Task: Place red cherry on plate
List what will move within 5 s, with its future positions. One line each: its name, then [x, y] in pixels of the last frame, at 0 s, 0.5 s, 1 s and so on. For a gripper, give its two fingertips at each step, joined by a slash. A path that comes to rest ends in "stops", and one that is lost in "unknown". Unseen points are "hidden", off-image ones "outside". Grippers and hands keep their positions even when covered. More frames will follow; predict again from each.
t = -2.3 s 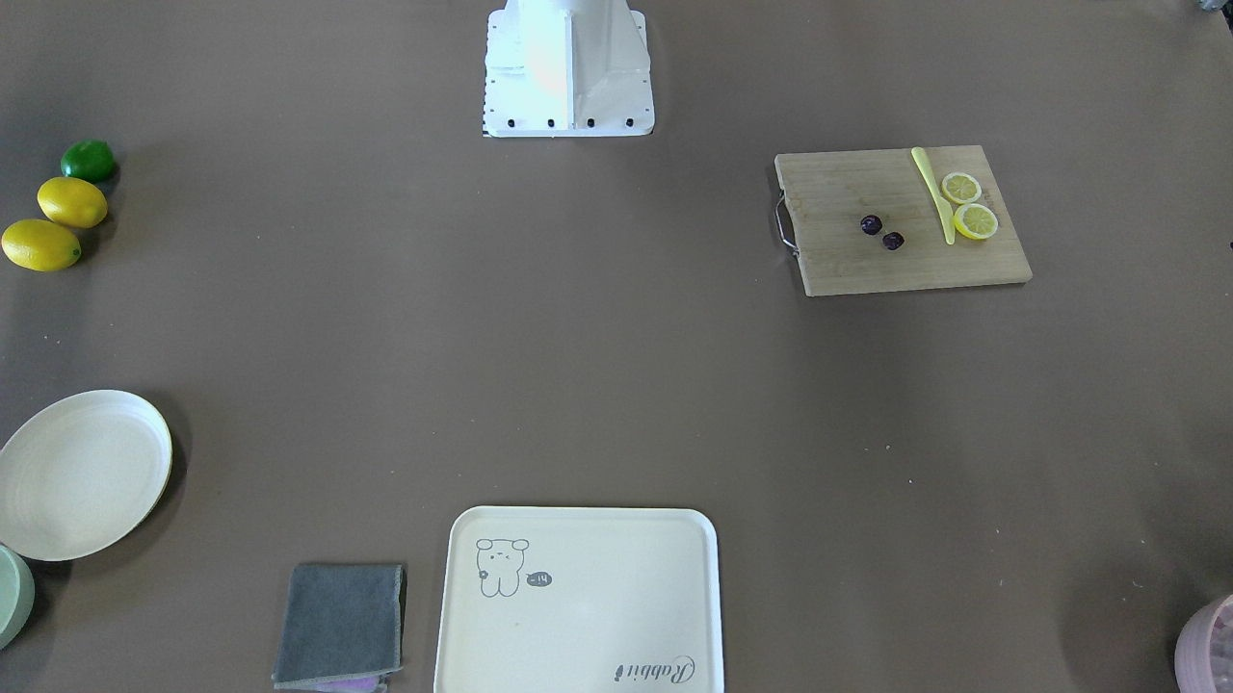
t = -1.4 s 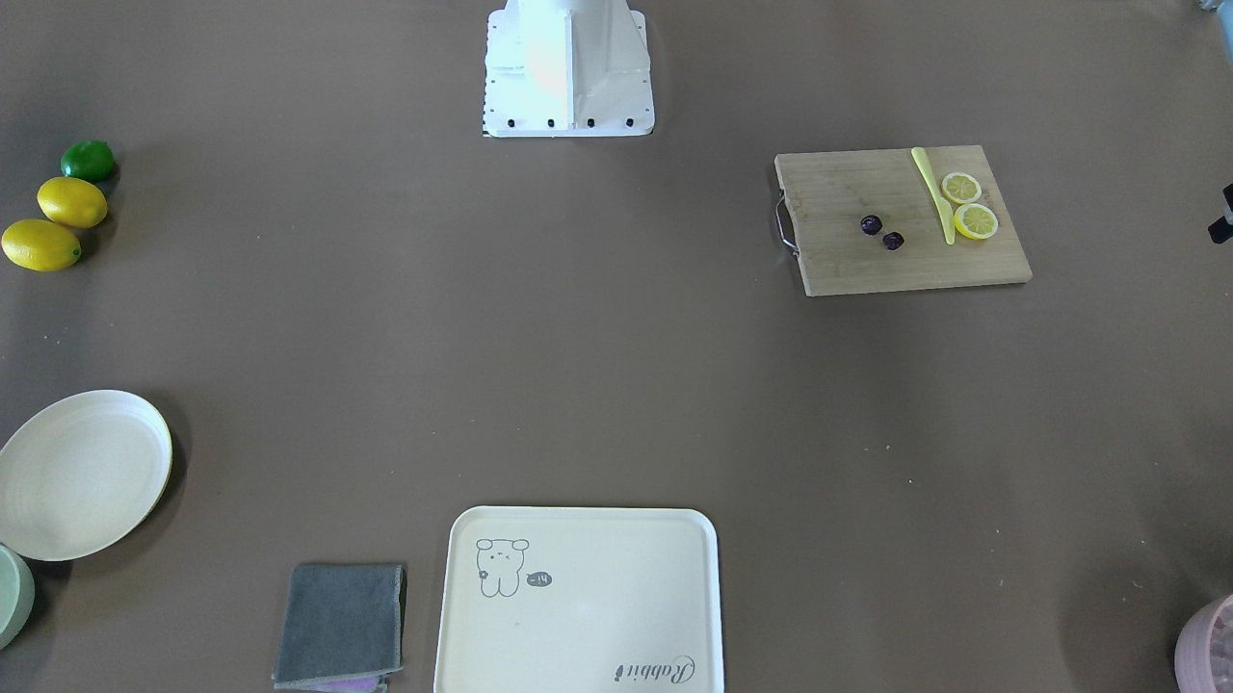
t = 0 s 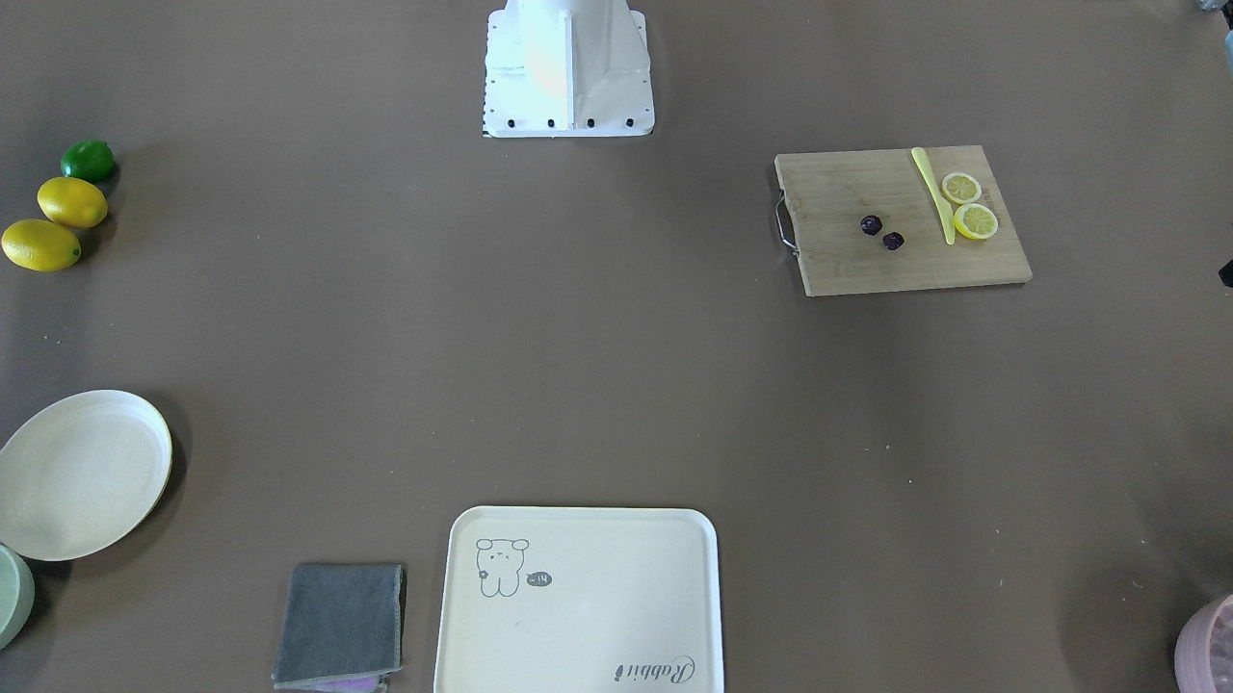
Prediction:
round cream plate: [81, 474] [81, 474] [81, 474] [81, 474] [81, 474] [92, 453] [163, 429] [288, 417] [412, 406] [481, 389] [529, 370]
robot's right gripper: outside outside [31, 415]/outside [47, 426]/outside [50, 430]/[6, 429] [48, 436]/[22, 435] [52, 436]/[46, 436] [136, 410]/[132, 410] [329, 384]/[326, 384] [474, 351]/[471, 351] [514, 326]/[510, 325]

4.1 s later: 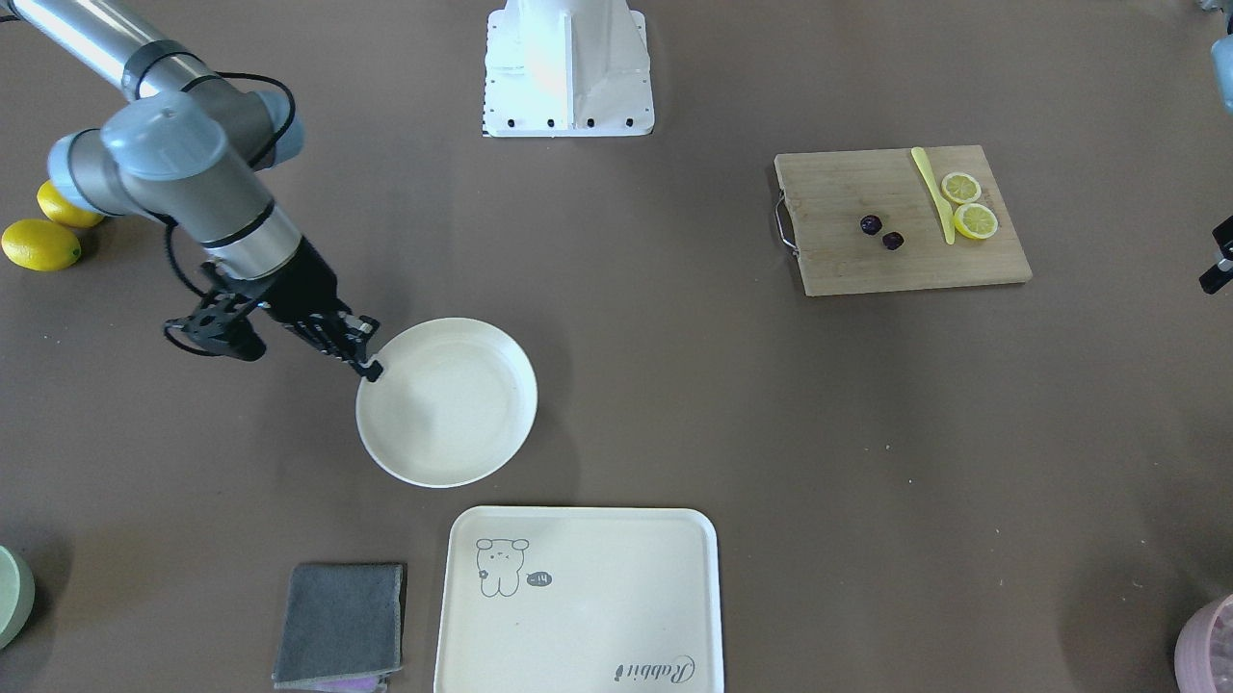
round cream plate: [447, 402] [494, 384] [542, 365] [578, 350] stops
robot's left gripper: outside/[1211, 289] outside/[1210, 288] outside/[1210, 287] outside/[1187, 284] [1112, 266]/[1047, 245] [1009, 219]/[950, 201] [942, 221]/[883, 208] [919, 244]/[870, 235] [910, 253]/[866, 245] [898, 252]/[880, 249] [894, 250]/[883, 248]
robot's right gripper: [379, 377]/[376, 376] [490, 343]/[488, 342] [521, 324]/[511, 322] [507, 340]/[458, 334] [309, 367]/[232, 360] [23, 345]/outside outside outside stops

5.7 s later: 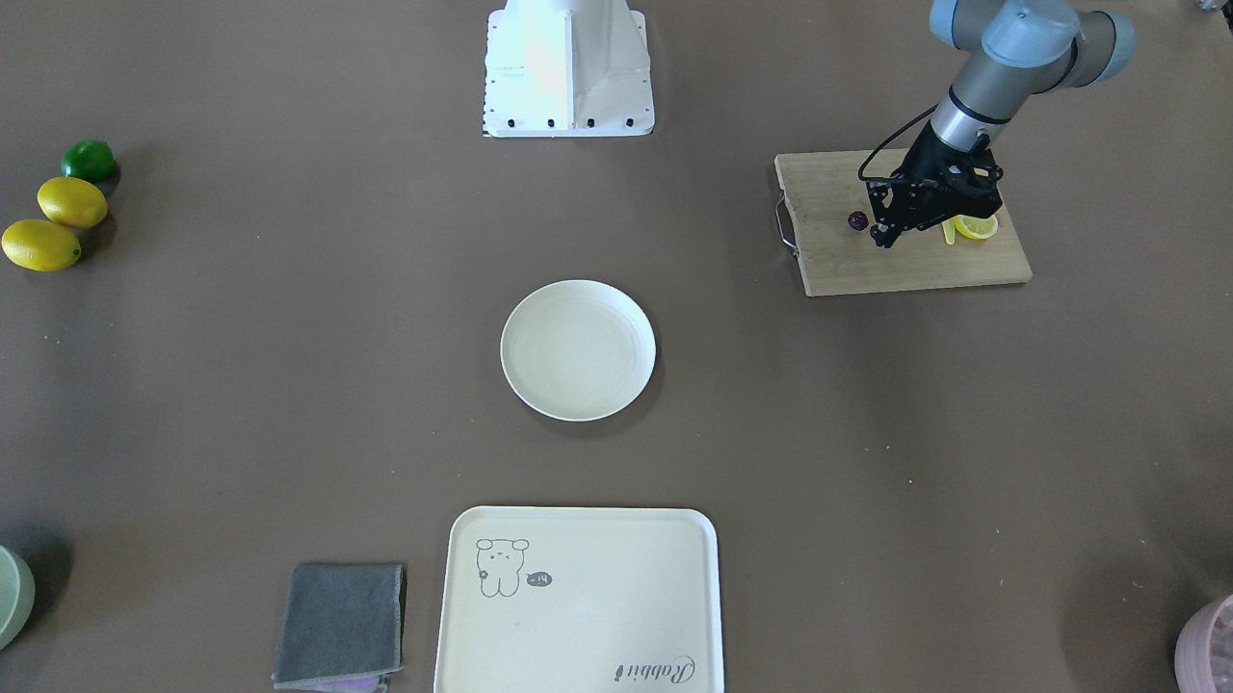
pair of dark red cherries: [869, 227] [777, 257] [684, 286] [625, 340] [608, 385] stops
robot's left gripper: [885, 245]/[880, 244] [838, 251]/[834, 250] [714, 286]/[709, 285] [636, 355]/[629, 354] [636, 374]/[593, 370] [692, 352]/[618, 347] [959, 335]/[868, 325] outside outside outside outside

